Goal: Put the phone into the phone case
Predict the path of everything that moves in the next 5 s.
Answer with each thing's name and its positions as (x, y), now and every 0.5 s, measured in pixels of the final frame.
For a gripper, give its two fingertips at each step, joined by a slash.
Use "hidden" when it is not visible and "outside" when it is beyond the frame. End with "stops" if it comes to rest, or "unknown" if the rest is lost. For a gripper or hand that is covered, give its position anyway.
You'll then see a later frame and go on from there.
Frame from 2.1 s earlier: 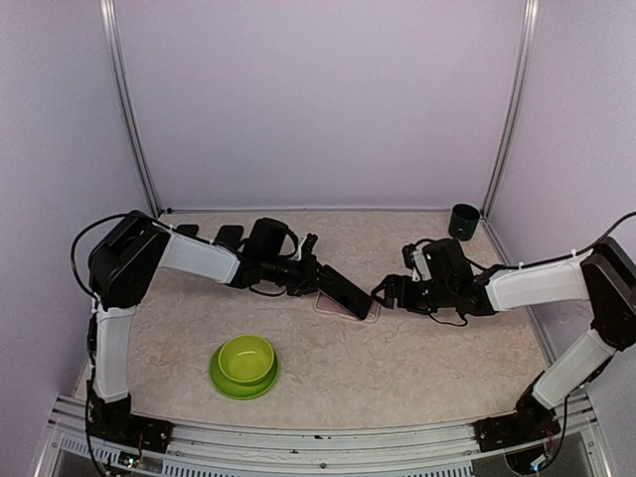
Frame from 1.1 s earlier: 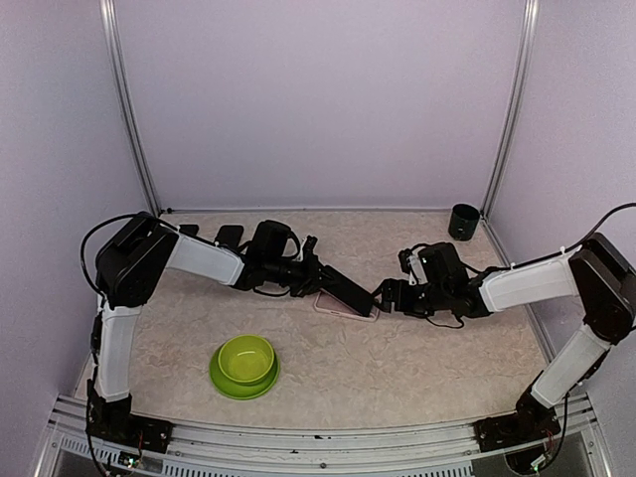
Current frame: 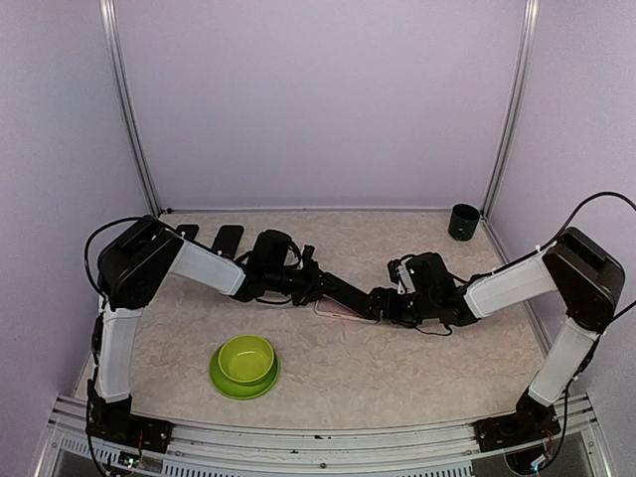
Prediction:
black phone: (349, 296) (349, 297) (348, 300) (347, 303) (346, 306) (352, 309) (358, 302) (361, 299) (364, 297) stops
pale pink phone case: (347, 308) (347, 308) (346, 309) (345, 310) (344, 312) (350, 314) (356, 308) (360, 304) (363, 302) stops
robot's left gripper: (337, 291)/(339, 289) (339, 294)/(341, 292) (339, 296)/(340, 294) (337, 298)/(338, 296) (334, 300)/(336, 298) (338, 307)/(339, 306) (345, 293)/(346, 291) (349, 292)/(350, 290) (354, 290)/(354, 289) stops
robot's right gripper: (358, 308)/(383, 315) (355, 306)/(379, 314) (355, 306)/(379, 314) (354, 308)/(379, 315) (360, 305)/(386, 313) (367, 299)/(393, 308) (363, 301)/(383, 312) (361, 294)/(373, 306) stops

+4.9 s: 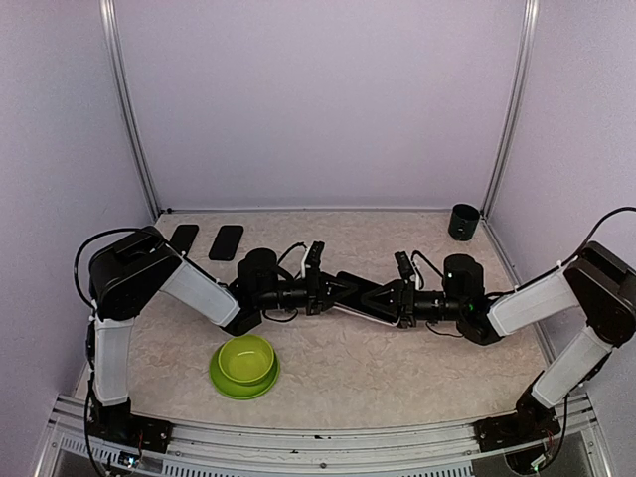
black phone: (367, 297) (369, 296) (369, 293) (368, 290) (365, 292) (363, 297) (366, 301) (371, 304) (375, 307) (379, 310) (383, 312)
pale pink phone case: (367, 301) (369, 299) (368, 297) (367, 294) (365, 296) (363, 300) (367, 303) (372, 305) (376, 307) (380, 309) (383, 311)
robot's left gripper: (354, 290)/(355, 289) (355, 289)/(356, 287) (355, 286)/(355, 285) (354, 283)/(354, 282) (348, 286)/(349, 283) (338, 289)/(339, 286) (312, 272)/(315, 268) (327, 284)/(329, 281) (334, 289)/(333, 287) (339, 299)/(338, 298) (343, 302)/(342, 302)
robot's right gripper: (362, 299)/(368, 309) (367, 295)/(373, 305) (369, 297)/(371, 303) (370, 295)/(370, 298) (369, 296)/(369, 299) (368, 300)/(369, 302) (371, 304)/(372, 305) (375, 306)/(376, 306) (380, 310)/(380, 308) (387, 313)/(387, 311) (389, 317)/(388, 315)

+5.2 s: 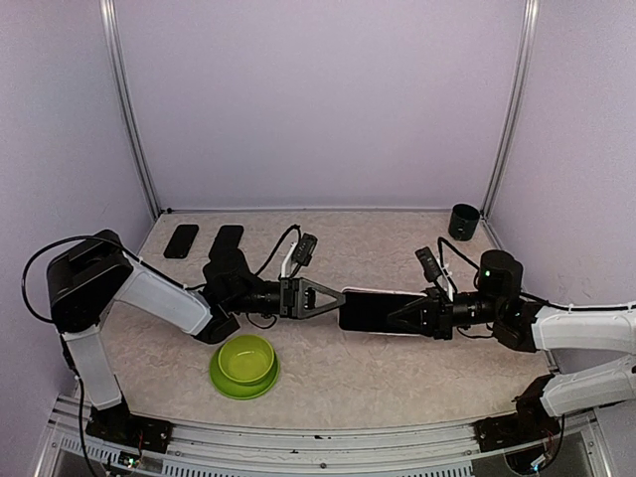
black phone: (385, 313) (384, 314) (384, 312) (389, 303) (391, 300) (393, 296) (391, 290) (385, 288) (382, 285) (377, 286) (368, 301)
pale pink phone case: (385, 312) (384, 314) (384, 312) (389, 303) (391, 300) (393, 296) (391, 290) (385, 288) (382, 285) (377, 286) (368, 301)
robot's left gripper: (346, 301)/(344, 301) (347, 302)/(346, 302) (346, 297)/(347, 297) (348, 301)/(349, 302) (349, 305)/(350, 305) (350, 305)/(351, 305) (350, 302)/(351, 301) (359, 295)/(361, 293) (359, 285)/(359, 284) (356, 290)/(357, 289) (349, 299)/(351, 298)
robot's right gripper: (388, 318)/(388, 315) (388, 320)/(387, 318) (387, 317)/(387, 315) (391, 309)/(391, 307) (393, 305)/(393, 302) (394, 304)/(395, 302) (391, 292)/(392, 290) (384, 292)/(385, 291) (382, 291)/(383, 290) (378, 307)/(387, 295) (374, 307)/(393, 290)

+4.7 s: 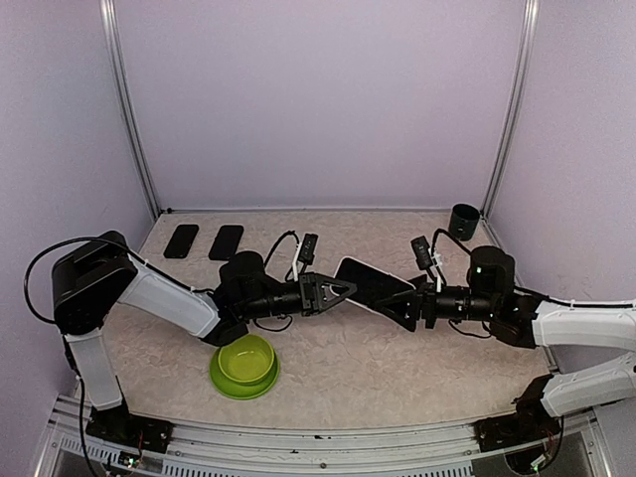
black phone: (375, 287) (366, 307) (363, 309) (361, 311) (360, 311) (360, 310) (348, 317) (341, 339) (344, 346) (345, 338) (347, 330)
pale pink phone case: (375, 287) (366, 307) (363, 309) (361, 311) (360, 311) (360, 310) (348, 317) (341, 339) (344, 347) (345, 338) (347, 330)
robot's left gripper: (353, 289)/(354, 288) (349, 304)/(350, 303) (348, 309)/(351, 308) (346, 314)/(348, 313) (345, 315)/(347, 313) (345, 312)/(347, 312) (333, 310)/(335, 311) (327, 324)/(328, 326) (329, 343)/(329, 345) (329, 343)/(329, 347) (319, 318)/(320, 332)
robot's right gripper: (376, 306)/(388, 291) (372, 309)/(392, 291) (356, 331)/(378, 305) (350, 342)/(375, 312) (352, 339)/(372, 315) (349, 346)/(372, 315) (351, 331)/(370, 301) (349, 338)/(359, 314) (346, 346)/(352, 326) (347, 347)/(347, 345) (352, 339)/(353, 337)

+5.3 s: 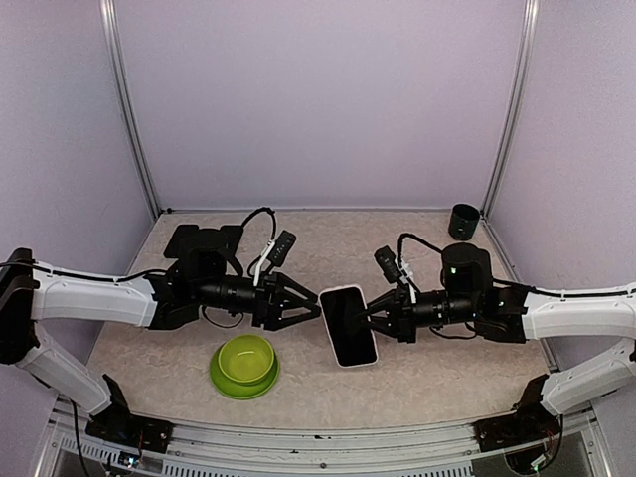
black phone: (348, 326) (347, 318) (348, 311) (348, 308) (347, 308) (344, 291) (325, 247) (296, 238) (283, 237) (272, 233) (272, 239)
pale pink phone case: (348, 326) (347, 319) (348, 311) (348, 309) (347, 308) (344, 292) (325, 248) (296, 239) (283, 238) (272, 234) (272, 240)
robot's left gripper: (316, 299)/(319, 312) (320, 294)/(325, 302) (329, 294)/(332, 299) (336, 295)/(336, 297) (337, 297)/(337, 298) (334, 280)/(335, 280) (315, 237)/(316, 236) (286, 230)/(288, 229) (275, 231)/(277, 229) (265, 225)/(266, 224) (263, 232)/(267, 229)
robot's right gripper: (355, 317)/(356, 315) (355, 309)/(356, 307) (357, 302)/(358, 300) (355, 300)/(356, 299) (356, 299)/(357, 298) (353, 297)/(364, 288) (359, 298)/(378, 288) (361, 297)/(381, 285) (365, 300)/(384, 289) (365, 302)/(384, 290) (361, 306)/(381, 296)

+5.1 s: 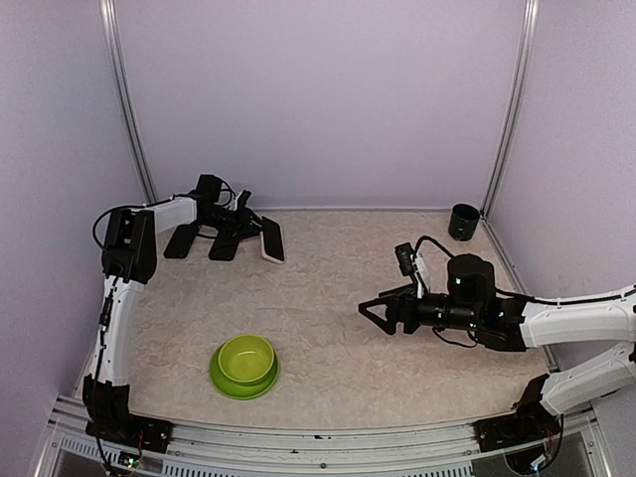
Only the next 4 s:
robot's left gripper: (263, 233)/(267, 229) (264, 233)/(268, 229) (269, 234)/(273, 230) (267, 240)/(275, 232) (259, 240)/(270, 233) (262, 242)/(274, 235) (256, 245)/(270, 237) (245, 229)/(267, 216) (227, 258)/(260, 255)
robot's right gripper: (361, 307)/(380, 296) (359, 311)/(379, 301) (357, 314)/(377, 304) (356, 315)/(377, 305) (356, 315)/(376, 305) (355, 315)/(375, 305) (357, 313)/(380, 302) (375, 299)/(406, 287) (399, 283)/(435, 272)

